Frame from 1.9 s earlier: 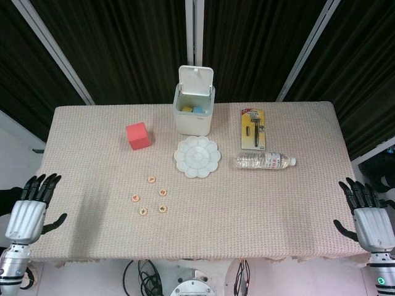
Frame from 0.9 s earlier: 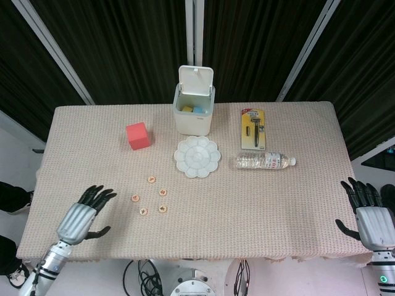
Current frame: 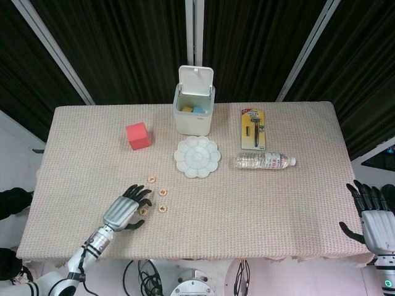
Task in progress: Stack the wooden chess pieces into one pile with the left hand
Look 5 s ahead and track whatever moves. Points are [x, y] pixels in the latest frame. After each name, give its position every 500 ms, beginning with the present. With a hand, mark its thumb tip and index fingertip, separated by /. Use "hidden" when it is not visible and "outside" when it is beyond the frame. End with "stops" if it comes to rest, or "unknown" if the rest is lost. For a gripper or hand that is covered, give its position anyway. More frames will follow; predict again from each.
round wooden chess piece: [143, 212] [143, 212] [143, 213] [138, 201] [135, 198] [135, 198] [135, 198] [135, 198] hidden hidden [135, 198]
round wooden chess piece: [163, 209] [163, 209] [163, 209] [163, 209] [163, 209] [163, 209] [163, 209] [163, 209] [162, 210] [162, 208] [141, 199]
left robot hand: [144, 221]/[151, 205] [141, 218]/[146, 207] [142, 216]/[146, 208] [136, 205]/[139, 197] [134, 202]/[137, 194] [134, 202]/[139, 191] [158, 217]/[165, 206] [163, 215]/[169, 206] [160, 214]/[165, 206] [159, 211]/[163, 204] [139, 203]/[142, 195]

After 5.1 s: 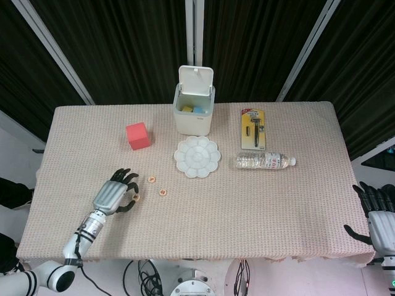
left robot hand: [135, 200]/[137, 192] [136, 202]/[138, 194] [134, 201]/[137, 193] [133, 202]/[138, 189] [139, 205]/[145, 181] [141, 205]/[147, 177] [139, 202]/[146, 175] [141, 204]/[148, 177] [159, 204]/[167, 182] [163, 198]/[169, 184] [162, 195]/[165, 186]

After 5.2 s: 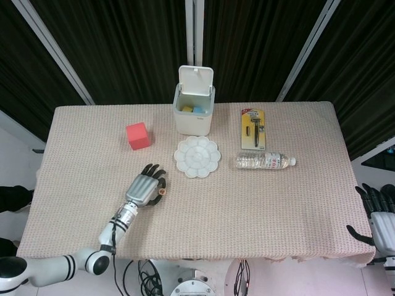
round wooden chess piece: [162, 192] [162, 187] [137, 197] [135, 197] [133, 196] [133, 197] [133, 197] [133, 197] [133, 197] [133, 197] hidden
left robot hand: [161, 195]/[164, 187] [160, 191]/[163, 183] [136, 200]/[139, 192] [134, 201]/[136, 193] [132, 200]/[134, 192] [133, 199]/[137, 190] [140, 192]/[144, 180] [148, 183]/[152, 172] [149, 184]/[152, 175] stops
right robot hand: [347, 226]/[355, 187] [347, 224]/[355, 186] [339, 224]/[346, 185] [342, 224]/[349, 185] stops

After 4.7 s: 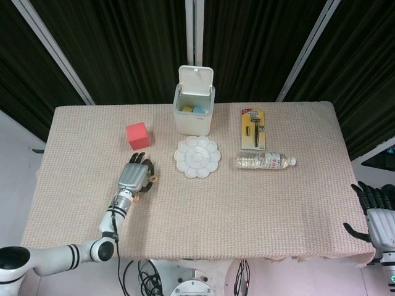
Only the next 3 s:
round wooden chess piece: [153, 179] [154, 183] [133, 195] stops
left robot hand: [152, 182]/[152, 175] [151, 187]/[153, 179] [131, 199]/[133, 191] [130, 199]/[131, 191] [130, 200]/[131, 192] [130, 200]/[132, 190] [130, 200]/[133, 189]

